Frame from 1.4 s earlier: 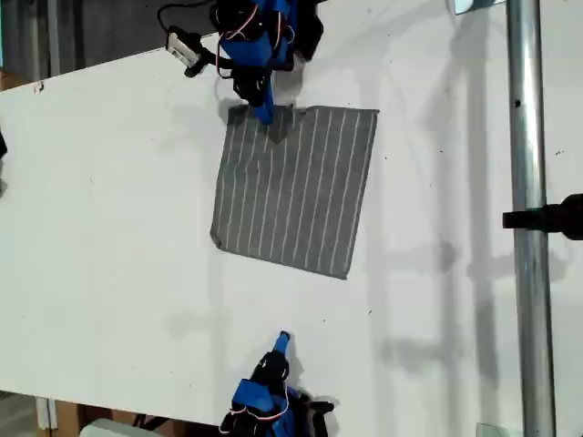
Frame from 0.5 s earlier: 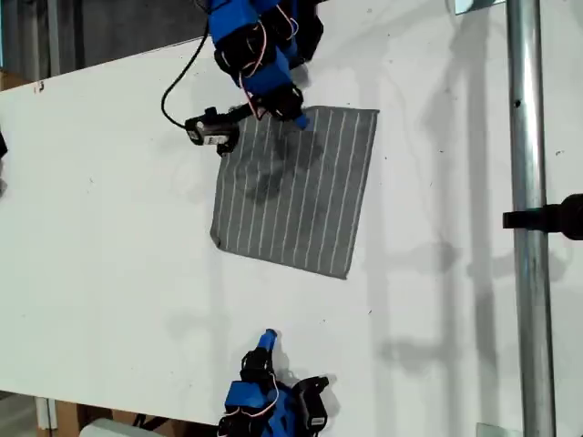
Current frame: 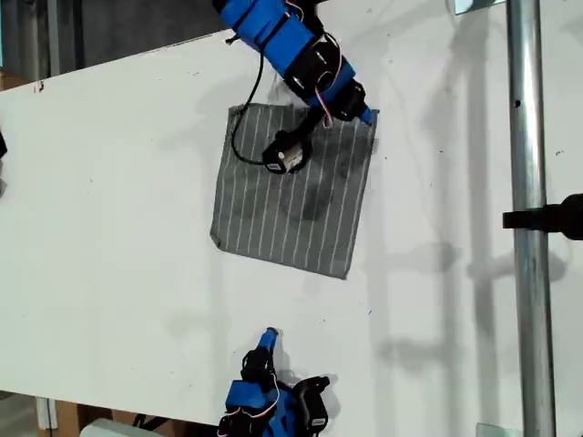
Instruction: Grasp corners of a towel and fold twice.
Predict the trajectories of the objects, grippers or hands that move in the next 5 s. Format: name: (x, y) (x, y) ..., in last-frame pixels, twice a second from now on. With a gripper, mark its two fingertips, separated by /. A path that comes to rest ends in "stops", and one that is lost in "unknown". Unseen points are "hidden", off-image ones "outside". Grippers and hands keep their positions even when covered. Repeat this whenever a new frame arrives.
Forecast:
gray striped towel: (293, 185) (294, 184) (294, 184) (294, 184) (294, 183) (293, 182) (293, 182) (293, 182) (291, 187) (319, 200) (296, 195)
robot's left gripper: (273, 330)/(273, 330) (272, 330)/(272, 330) (272, 330)/(272, 330) (270, 334)/(270, 334) (288, 309)/(288, 309) (327, 277)/(348, 258) (320, 271)/(342, 248) (328, 269)/(344, 250) (338, 268)/(338, 267) (351, 279)/(352, 279) (290, 275)/(290, 274)
robot's right gripper: (352, 114)/(336, 104) (341, 103)/(319, 74) (350, 113)/(338, 90) (353, 124)/(352, 120) (353, 127)/(353, 126) (354, 129)/(354, 128) (354, 130)/(354, 129) (355, 130)/(354, 130) (354, 134)/(354, 134) (387, 141)/(387, 140) (305, 136)/(305, 136)

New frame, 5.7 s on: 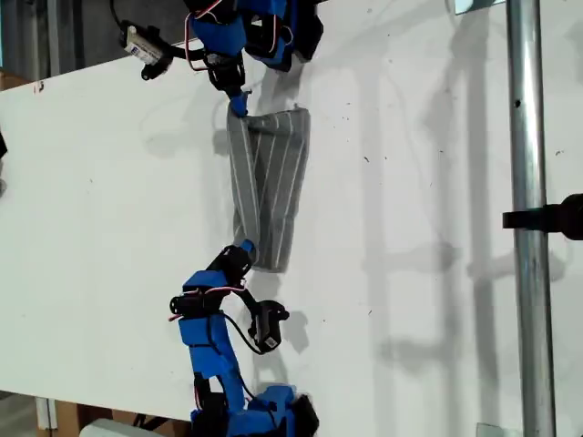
gray striped towel: (268, 185) (283, 191) (278, 189) (277, 191) (278, 194) (282, 198) (286, 198) (286, 198) (286, 198) (285, 204) (287, 179)
robot's left gripper: (247, 246)/(247, 246) (266, 259)/(267, 258) (253, 261)/(253, 260) (247, 259)/(247, 259) (269, 271)/(270, 271) (262, 285)/(284, 264) (253, 284)/(268, 270) (264, 297)/(278, 286) (284, 321)/(297, 311) (284, 327)/(293, 321) (285, 325)/(292, 320)
robot's right gripper: (239, 114)/(239, 114) (277, 117)/(277, 117) (258, 119)/(258, 119) (245, 112)/(245, 111) (277, 104)/(277, 104) (276, 95)/(271, 59) (273, 95)/(271, 70) (274, 96)/(274, 74) (281, 102)/(285, 67) (284, 118)/(283, 88) (274, 128)/(274, 127)

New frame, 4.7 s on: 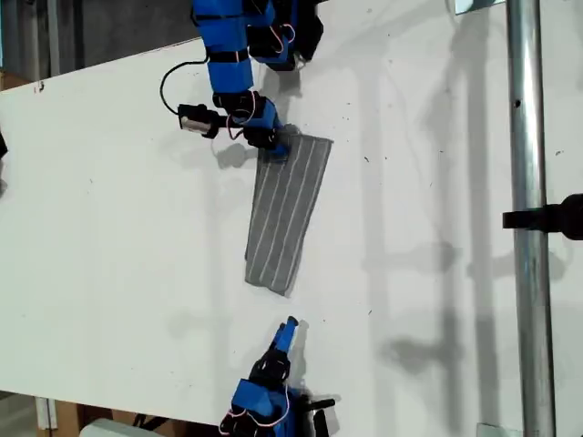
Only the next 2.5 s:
gray striped towel: (284, 208) (289, 161) (283, 190) (288, 201) stops
robot's right gripper: (280, 144)/(280, 139) (275, 98)/(275, 97) (261, 191)/(261, 190) (243, 223)/(242, 205) (259, 157)/(259, 157) (280, 115)/(280, 115)

